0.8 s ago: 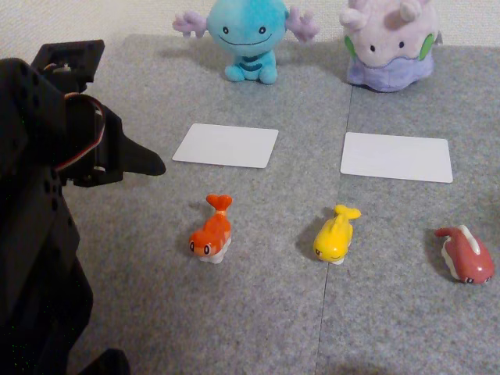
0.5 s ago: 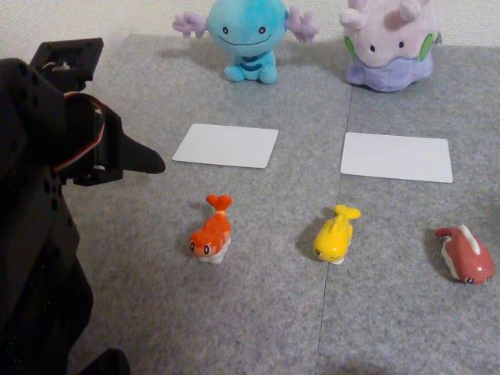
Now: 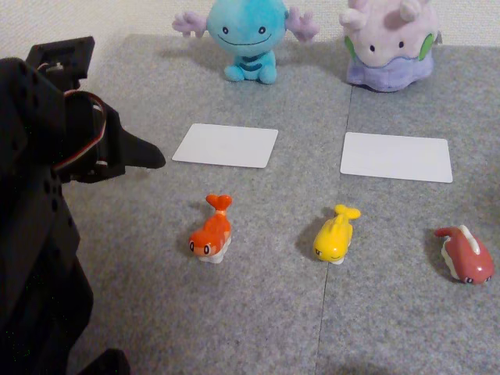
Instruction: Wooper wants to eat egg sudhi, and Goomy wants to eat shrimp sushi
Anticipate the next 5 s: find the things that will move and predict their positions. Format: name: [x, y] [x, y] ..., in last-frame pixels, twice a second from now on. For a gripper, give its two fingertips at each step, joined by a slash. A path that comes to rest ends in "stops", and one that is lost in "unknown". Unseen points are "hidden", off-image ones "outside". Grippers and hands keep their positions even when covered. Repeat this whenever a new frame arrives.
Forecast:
yellow sushi fish toy: [335, 236] [335, 236] [335, 236] [335, 236] [292, 186] [242, 134] [226, 133] [228, 137] stops
gripper: [97, 181]/[142, 173] [141, 80]/[189, 75] [279, 178]/[332, 185] [306, 264]/[340, 275] [303, 245]/[310, 247] [224, 97]/[229, 97] [224, 155]/[230, 156] [196, 147]/[253, 151] [145, 110]/[209, 108] [190, 225]/[245, 224] [206, 257]/[222, 256]

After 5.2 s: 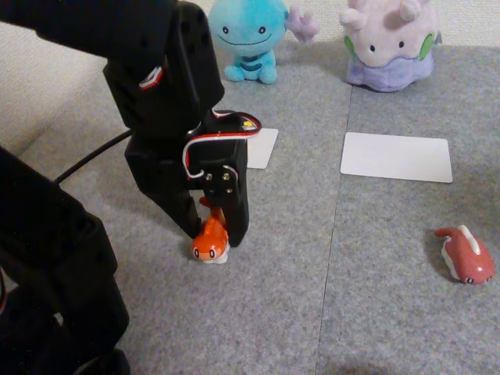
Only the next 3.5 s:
orange sushi fish toy: [212, 234] [252, 118] [356, 95] [404, 141] [404, 144] [399, 140] [393, 135] [400, 135]
gripper: [209, 258]/[214, 258] [239, 159]/[245, 159] [352, 114]/[358, 114] [399, 160]/[404, 160] [402, 155]/[409, 154] [390, 148]/[396, 148] [388, 146]/[396, 145] [394, 151]/[438, 147]

